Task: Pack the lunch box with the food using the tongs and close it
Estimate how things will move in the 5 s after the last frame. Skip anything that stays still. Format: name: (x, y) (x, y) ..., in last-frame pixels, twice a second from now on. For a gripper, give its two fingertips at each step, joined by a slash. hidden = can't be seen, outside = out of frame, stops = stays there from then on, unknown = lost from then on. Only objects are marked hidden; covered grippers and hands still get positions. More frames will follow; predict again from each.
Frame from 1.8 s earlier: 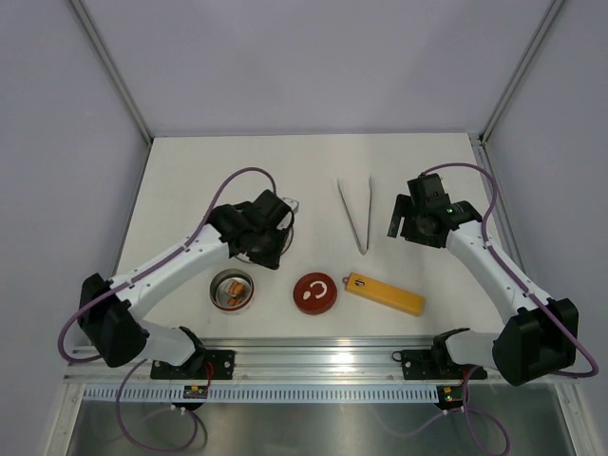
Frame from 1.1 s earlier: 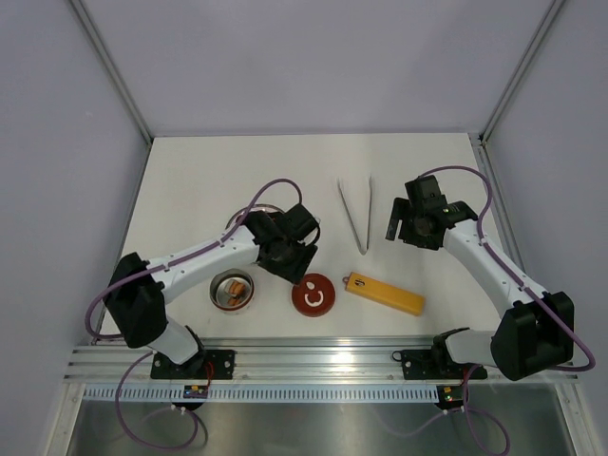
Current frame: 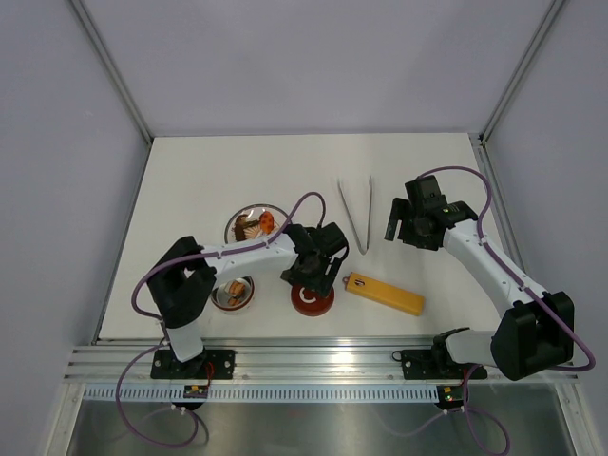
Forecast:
robot's left gripper: (296, 285)/(321, 295) (298, 285)/(319, 301) (302, 285)/(322, 301) (299, 286)/(326, 295) (297, 291)/(324, 297) (296, 292)/(323, 298) (298, 292)/(324, 297) (301, 291)/(325, 297) (303, 291)/(326, 296) (308, 286)/(327, 289) (297, 286)/(299, 286)
robot's right gripper: (390, 238)/(417, 244) (390, 238)/(417, 244) (390, 238)/(417, 244) (382, 250)/(409, 255) (370, 261)/(396, 265) (370, 260)/(396, 265) (362, 273)/(381, 275) (350, 290)/(361, 291) (339, 293)/(346, 294) (338, 295)/(343, 295) (339, 304)/(342, 305)

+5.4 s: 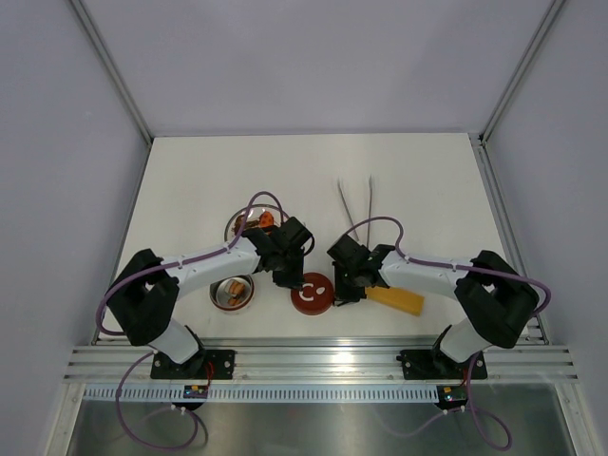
robot's left gripper: (299, 288)/(302, 288) (296, 288)/(307, 288) (297, 293)/(309, 293) (296, 295)/(311, 295) (294, 292)/(309, 292) (292, 286)/(307, 286) (295, 287)/(311, 287) (302, 283)/(317, 283) (308, 281)/(323, 280) (301, 280)/(317, 280) (289, 273)/(312, 273)
robot's right gripper: (334, 302)/(337, 303) (328, 289)/(339, 290) (328, 290)/(335, 291) (328, 288)/(328, 288) stops

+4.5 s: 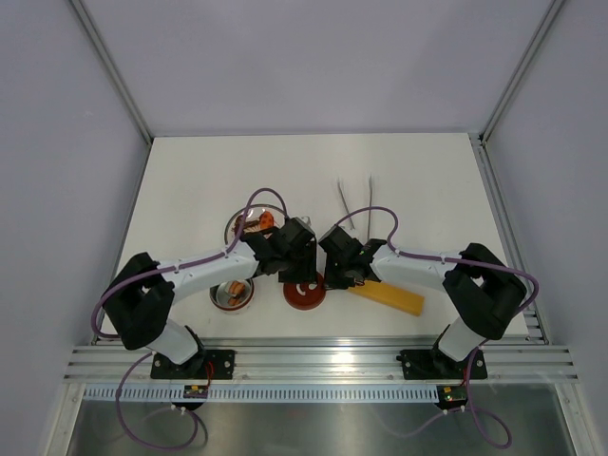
red round lid: (304, 289) (304, 289) (304, 289) (303, 288) (302, 277) (280, 264) (246, 278) (231, 283) stops
robot's left gripper: (301, 280)/(317, 280) (290, 273)/(312, 273) (295, 284)/(308, 284) (303, 285)/(304, 285) (302, 275)/(302, 275) (277, 260)/(278, 260) (233, 279)/(233, 279) (230, 279)/(230, 279) (228, 280)/(229, 279) stops
robot's right gripper: (326, 286)/(326, 286) (325, 286)/(325, 286) (325, 286)/(325, 286) (325, 286)/(325, 286) (324, 279)/(350, 283) (366, 253)/(393, 262) (362, 257)/(390, 265) (359, 259)/(386, 266) stops

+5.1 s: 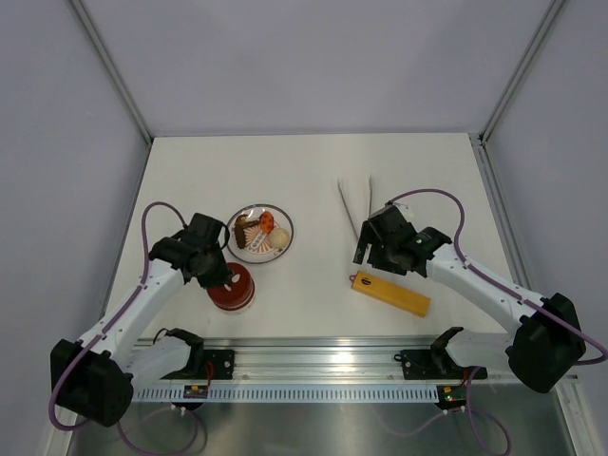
red round lid: (230, 285) (230, 283) (232, 285) (234, 285) (236, 282) (240, 279) stops
round steel lunch box: (233, 291) (233, 291) (233, 290) (235, 289) (237, 286) (241, 283) stops
robot's left gripper: (226, 282)/(227, 281) (228, 279)/(229, 278) (230, 284)/(230, 283) (232, 281)/(233, 281) (235, 280)/(235, 280) (238, 277)/(239, 276) (236, 277)/(241, 275) (221, 284)/(238, 277) (214, 276)/(239, 269) (220, 271)/(241, 265) (226, 273)/(252, 268)

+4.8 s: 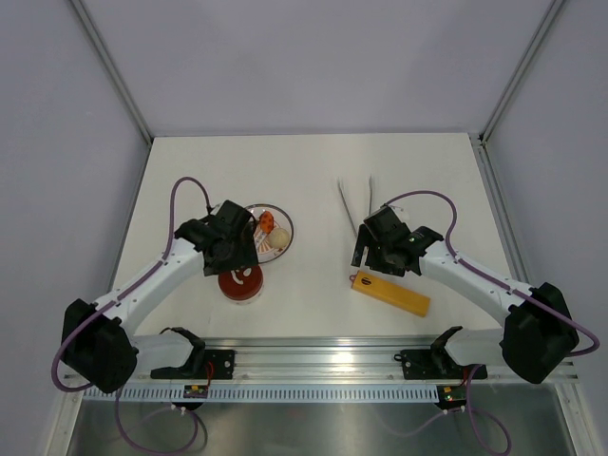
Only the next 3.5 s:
robot's left gripper: (221, 271)/(251, 264) (230, 277)/(252, 273) (231, 268)/(252, 265) (241, 269)/(246, 268) (239, 277)/(243, 276) (236, 264)/(247, 261) (239, 274)/(250, 270) (220, 254)/(242, 247)

